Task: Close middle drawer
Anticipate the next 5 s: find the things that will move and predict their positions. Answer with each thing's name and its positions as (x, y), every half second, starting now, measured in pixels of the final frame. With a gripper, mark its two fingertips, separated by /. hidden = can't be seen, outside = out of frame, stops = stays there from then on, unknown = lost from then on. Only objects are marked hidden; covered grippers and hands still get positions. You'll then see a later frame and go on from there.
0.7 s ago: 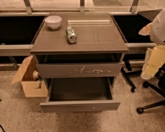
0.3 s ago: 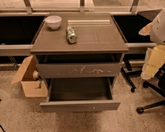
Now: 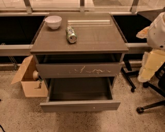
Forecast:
robot gripper: (137, 36)/(142, 81) (130, 47)/(135, 89) (126, 54)/(131, 93) (122, 59)/(127, 96) (114, 67)/(119, 102) (107, 73)/(112, 108) (104, 77)/(110, 110) (102, 84)/(110, 116) (101, 89)/(109, 121) (99, 92)/(108, 122) (97, 98)/(104, 120)

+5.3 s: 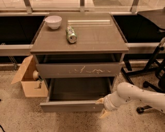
gray drawer: (80, 95) (80, 95) (80, 95) (80, 94) (80, 92) (80, 90) (80, 89) (80, 88) (80, 87) (80, 86) (80, 84)
flat white book: hidden hidden hidden hidden hidden hidden hidden hidden (163, 10) (162, 13) (162, 15)
robot gripper: (96, 103)/(100, 118) (95, 105)/(98, 115) (95, 107)/(97, 112) (95, 106)/(96, 112) (95, 101)/(99, 115) (96, 96)/(101, 118) (96, 95)/(101, 116) (96, 97)/(98, 110) (95, 98)/(96, 104) (96, 93)/(98, 105) (96, 89)/(100, 107)

